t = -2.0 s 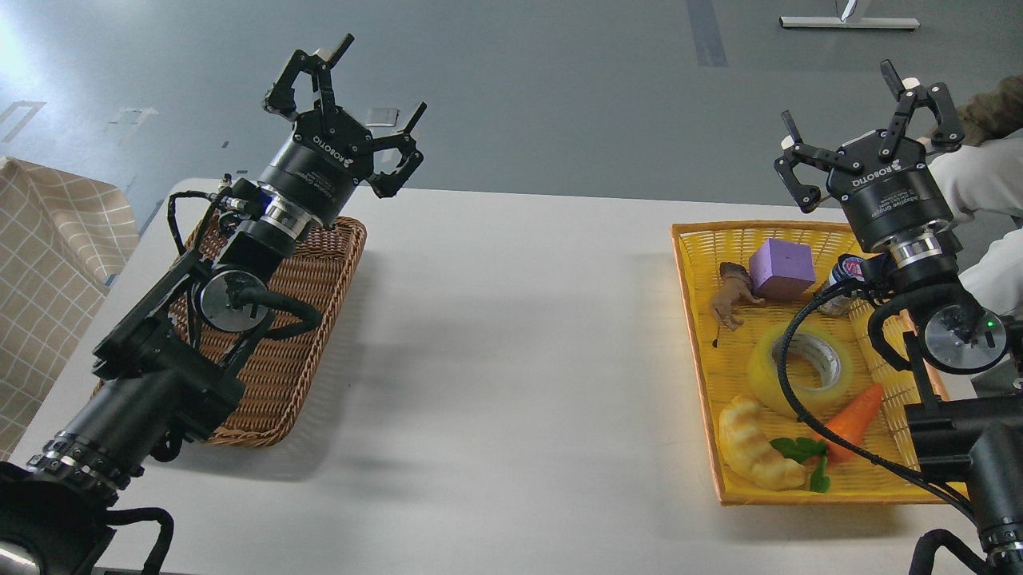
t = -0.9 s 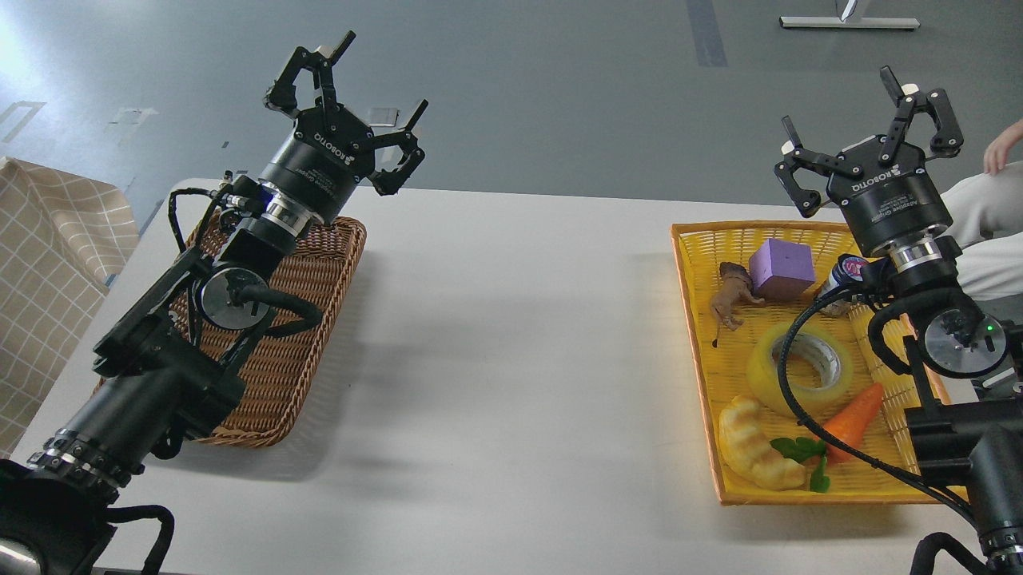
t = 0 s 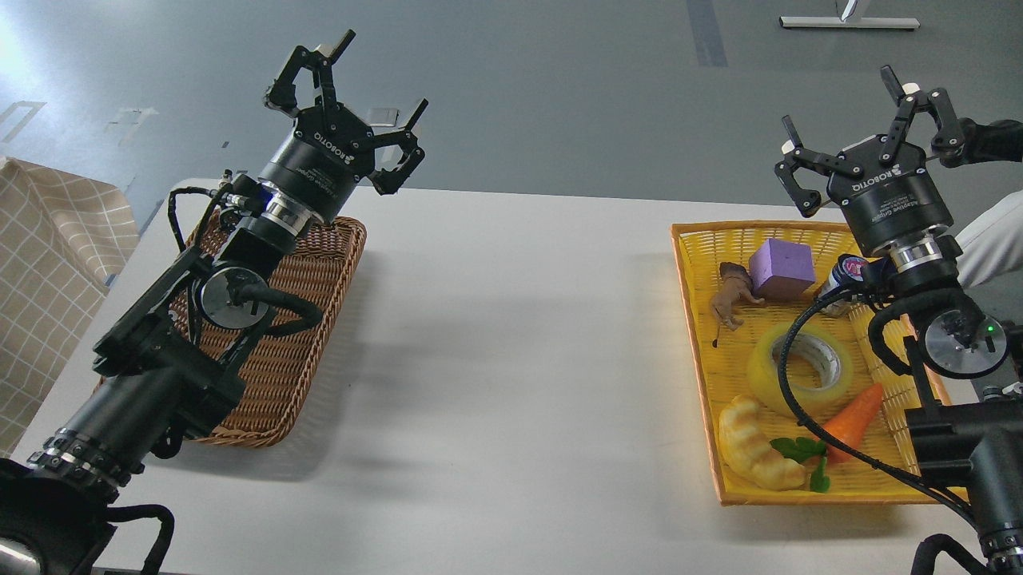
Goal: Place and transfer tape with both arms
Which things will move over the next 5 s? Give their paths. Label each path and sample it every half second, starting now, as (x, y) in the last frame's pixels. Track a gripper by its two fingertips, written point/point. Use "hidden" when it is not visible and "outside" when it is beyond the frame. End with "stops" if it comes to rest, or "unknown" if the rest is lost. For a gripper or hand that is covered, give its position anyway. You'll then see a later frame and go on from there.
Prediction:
robot's right gripper: (887, 69)/(795, 113) (886, 69)/(794, 114) (888, 66)/(795, 111) (889, 67)/(796, 113) (896, 67)/(802, 113) (954, 54)/(856, 110) (991, 61)/(905, 136) (925, 134)/(898, 203) (884, 186)/(913, 231) (908, 191)/(967, 221) (871, 183)/(936, 191)

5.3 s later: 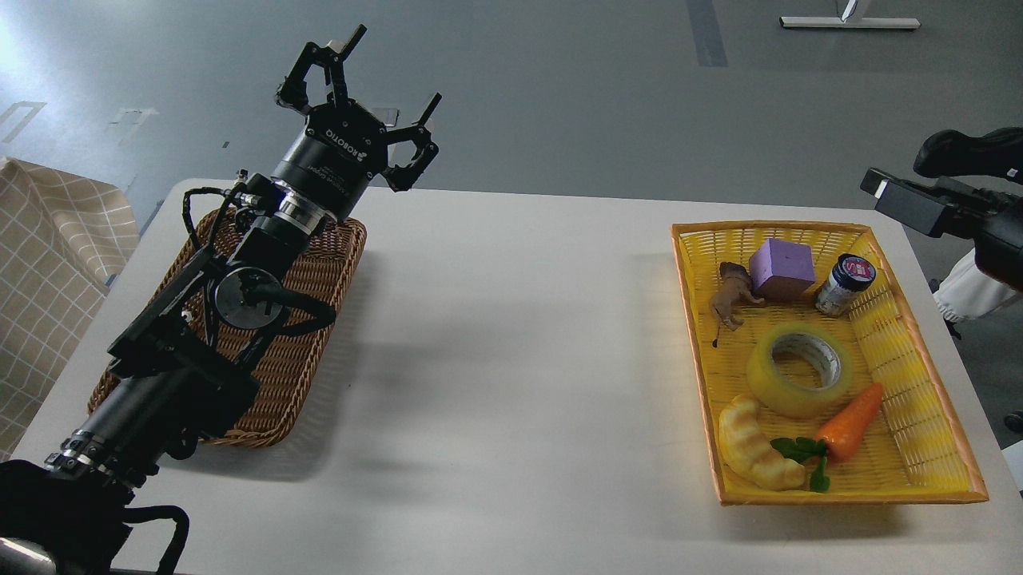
yellow tape roll: (801, 369) (801, 369) (801, 369) (801, 369) (801, 369) (801, 369) (758, 305) (707, 230) (598, 240) (543, 289) (532, 314)
robot's left gripper: (360, 31)/(429, 91) (359, 30)/(428, 90) (349, 26)/(420, 86) (344, 25)/(416, 85) (343, 24)/(415, 84) (343, 26)/(415, 85) (344, 31)/(415, 90) (346, 33)/(417, 92) (342, 31)/(413, 91) (341, 31)/(413, 90) (330, 25)/(404, 84)
robot's right gripper: (865, 177)/(930, 185) (849, 215)/(914, 220) (825, 292)/(891, 286) (819, 334)/(881, 328) (799, 353)/(852, 345) (809, 348)/(834, 344) (812, 351)/(812, 351) (775, 209)/(775, 209) (615, 219)/(615, 219) (561, 274)/(561, 274) (551, 299)/(551, 299)

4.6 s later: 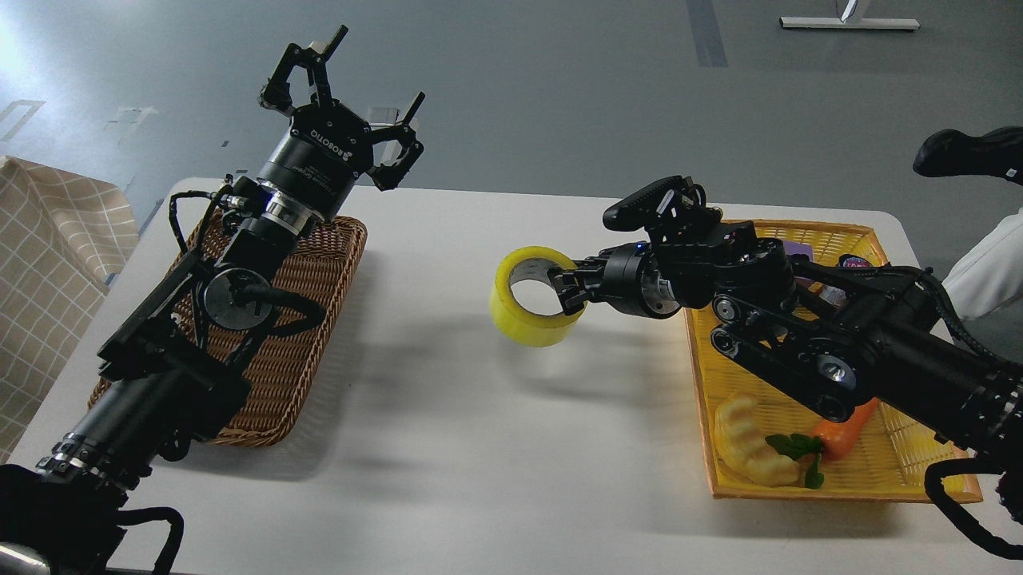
yellow tape roll: (537, 295) (531, 318) (535, 335) stops
robot's left gripper: (341, 31)/(413, 90) (331, 25)/(404, 83) (332, 24)/(405, 82) (332, 24)/(405, 82) (330, 24)/(404, 82) (325, 20)/(399, 78) (330, 22)/(403, 81) (335, 22)/(407, 82) (330, 23)/(402, 83) (338, 27)/(407, 89) (425, 47)/(450, 110)
robot's right gripper: (556, 279)/(556, 279) (549, 300)/(549, 300) (552, 318)/(552, 318) (538, 327)/(587, 299) (509, 314)/(560, 282) (579, 249)/(632, 212) (654, 83)/(692, 115) outside/(829, 22) outside/(914, 31) (967, 65)/(863, 103) (953, 50)/(849, 91)

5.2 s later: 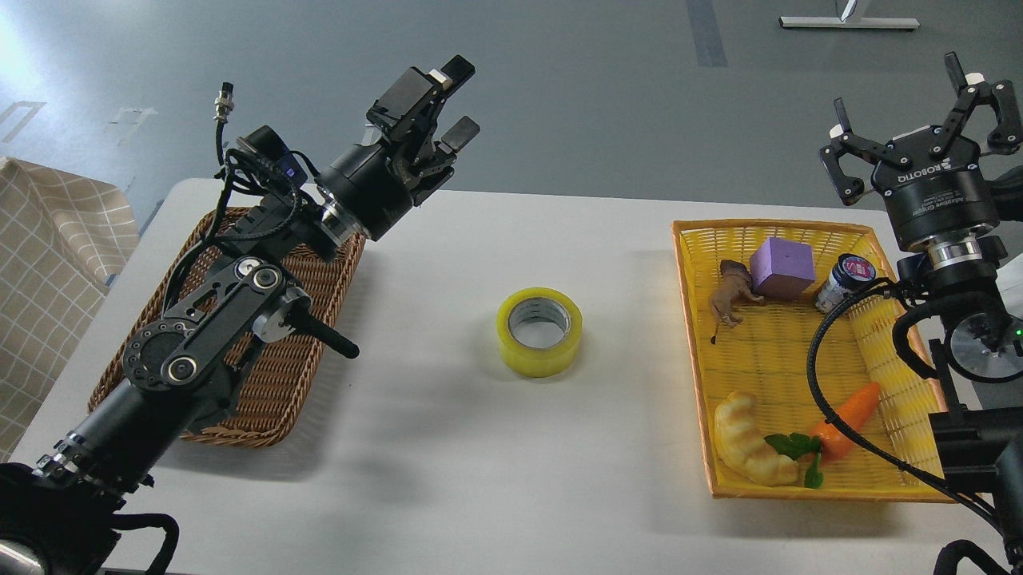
yellow tape roll: (539, 332) (539, 332) (539, 332) (539, 332) (539, 332) (539, 332) (539, 332) (540, 333) (550, 321) (540, 259) (398, 169)
robot's left gripper: (470, 62)/(475, 117) (572, 200)/(533, 205) (558, 250)/(510, 222) (543, 267)/(493, 230) (559, 308)/(513, 269) (545, 305)/(505, 273) (535, 311)/(497, 282) (525, 306)/(514, 299) (519, 316)/(519, 316) (536, 220)/(536, 220) (349, 129)/(349, 129)
robot's right gripper: (952, 56)/(847, 96) (942, 72)/(840, 111) (931, 85)/(832, 123) (922, 88)/(825, 127) (922, 99)/(826, 138) (920, 101)/(824, 139) (920, 103)/(825, 142) (920, 108)/(825, 146) stops

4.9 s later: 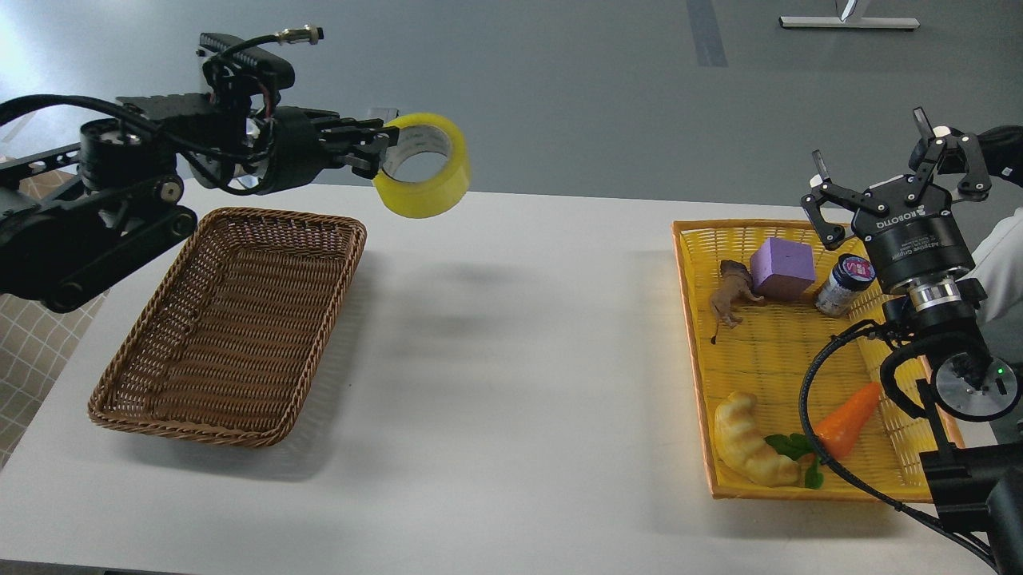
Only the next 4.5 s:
yellow tape roll: (420, 165) (291, 192) (269, 261) (252, 306) (240, 317) stops
robot's left gripper: (389, 132)/(389, 132) (252, 165)/(252, 165) (232, 247)/(232, 247) (214, 280)/(214, 280) (205, 288)/(203, 288) (231, 293)/(178, 275) (244, 57)/(206, 85) outside outside/(424, 7) unknown
robot's right gripper: (920, 111)/(825, 149) (918, 113)/(824, 150) (917, 113)/(823, 151) (916, 114)/(822, 151) (917, 114)/(823, 152) (916, 118)/(823, 155) (920, 111)/(825, 148) (944, 54)/(841, 98) outside/(849, 33) unknown

